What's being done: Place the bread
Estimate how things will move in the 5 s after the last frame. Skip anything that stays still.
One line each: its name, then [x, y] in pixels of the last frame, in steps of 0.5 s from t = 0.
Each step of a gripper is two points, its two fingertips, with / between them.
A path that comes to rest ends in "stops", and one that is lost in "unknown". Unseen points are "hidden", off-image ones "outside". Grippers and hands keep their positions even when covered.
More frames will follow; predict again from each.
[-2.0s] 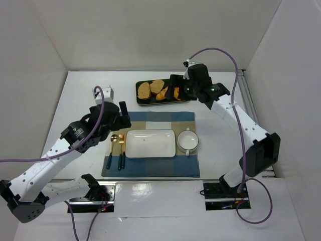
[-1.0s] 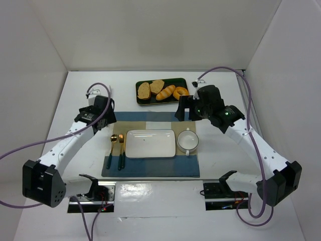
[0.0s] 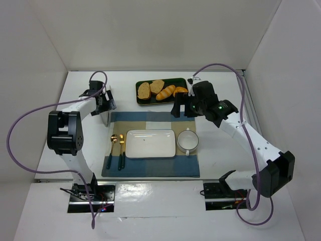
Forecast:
metal tongs: [105, 106] [105, 106] [103, 106] [102, 105] [107, 89] [127, 92] [140, 104] [143, 105] [144, 104] [142, 103] [137, 102]
robot's left gripper: [99, 113]/[113, 108] [98, 114]/[111, 110] [99, 112]/[108, 109] [102, 111]/[107, 109] [102, 90]/[107, 88] [128, 98]/[134, 98] [133, 105]/[141, 106] [139, 111]/[147, 113] [138, 110]/[146, 112] [141, 109]/[147, 111] [138, 107]/[141, 108]
robot's right gripper: [172, 113]/[188, 111] [172, 113]/[188, 112] [172, 112]/[189, 111] [174, 111]/[191, 111] [175, 112]/[192, 112] [178, 114]/[194, 114] [180, 115]/[196, 114] [180, 116]/[196, 116] [180, 116]/[196, 116] [181, 115]/[197, 115] [177, 112]/[192, 114]

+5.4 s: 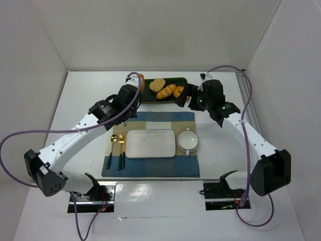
metal tongs: [132, 101] [136, 136] [138, 151] [137, 159] [136, 165] [133, 165] [130, 160] [129, 127] [117, 114] [106, 101] [103, 94]
bread slice: [141, 83] [150, 120] [154, 136] [153, 142] [153, 145] stops
robot's left gripper: [130, 107]/[134, 108] [132, 149]/[136, 150] [134, 162]/[138, 164] [134, 164]/[137, 166] [129, 168]/[137, 172] [128, 167]/[136, 170] [126, 165]/[131, 166] [127, 131]/[130, 131] [116, 113]/[119, 112] [106, 105]/[108, 104] [102, 100]/[105, 99]
robot's right gripper: [175, 101]/[189, 104] [175, 83]/[187, 88] [177, 83]/[188, 90] [178, 83]/[189, 90] [178, 83]/[189, 90] [178, 84]/[189, 92] [178, 85]/[188, 93] [178, 87]/[188, 94] [178, 89]/[189, 96] [178, 89]/[188, 96] [177, 89]/[185, 96]

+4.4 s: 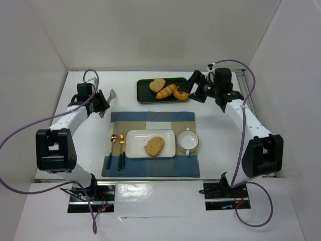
metal tongs: [107, 103] [104, 96] [105, 98] [106, 100] [106, 101] [106, 98] [105, 96] [107, 95] [108, 94] [110, 94] [110, 94]
robot's left gripper: [106, 106]/[109, 106] [102, 99]/[104, 98] [103, 104]/[106, 104] [103, 108]/[106, 108] [102, 106]/[107, 105] [102, 105]/[109, 104] [102, 104]/[110, 102] [103, 103]/[111, 102] [104, 103]/[113, 102] [103, 103]/[115, 102] [104, 103]/[116, 102]
robot's right gripper: [178, 89]/[188, 96] [177, 89]/[186, 96] [176, 87]/[184, 94] [177, 85]/[184, 92] stops

